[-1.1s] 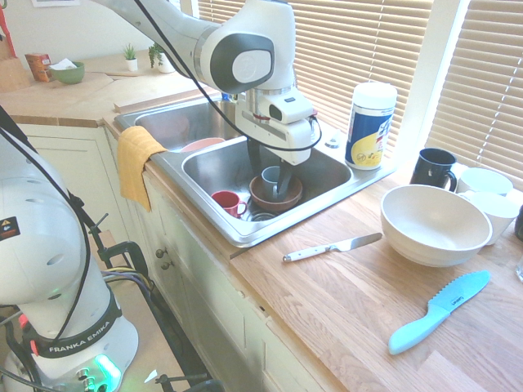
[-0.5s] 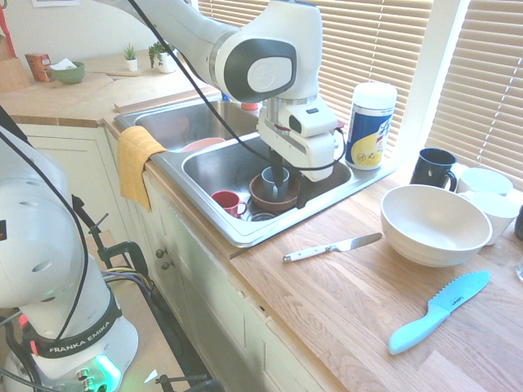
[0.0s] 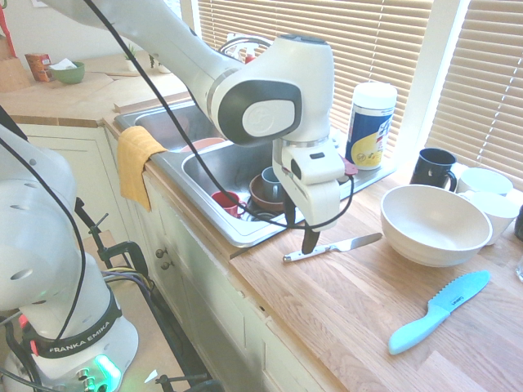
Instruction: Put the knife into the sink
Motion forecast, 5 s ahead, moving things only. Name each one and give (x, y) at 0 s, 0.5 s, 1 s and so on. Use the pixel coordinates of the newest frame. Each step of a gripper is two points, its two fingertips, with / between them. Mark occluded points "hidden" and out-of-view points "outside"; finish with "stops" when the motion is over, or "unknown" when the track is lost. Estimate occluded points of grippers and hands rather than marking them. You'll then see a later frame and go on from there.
silver table knife with white handle: (333, 247) (333, 247) (333, 247) (332, 246) (328, 225) (325, 205) (288, 158) (280, 152) (283, 173) (281, 190) (285, 204)
gripper: (308, 253)/(293, 228) (310, 270)/(297, 241) (314, 276)/(301, 249) (311, 270)/(302, 251) (308, 262)/(305, 256) (300, 230)/(299, 228) (275, 174)/(273, 172) (265, 164)/(264, 163) (266, 184)/(265, 184) (264, 202)/(262, 201) (270, 213)/(269, 212)

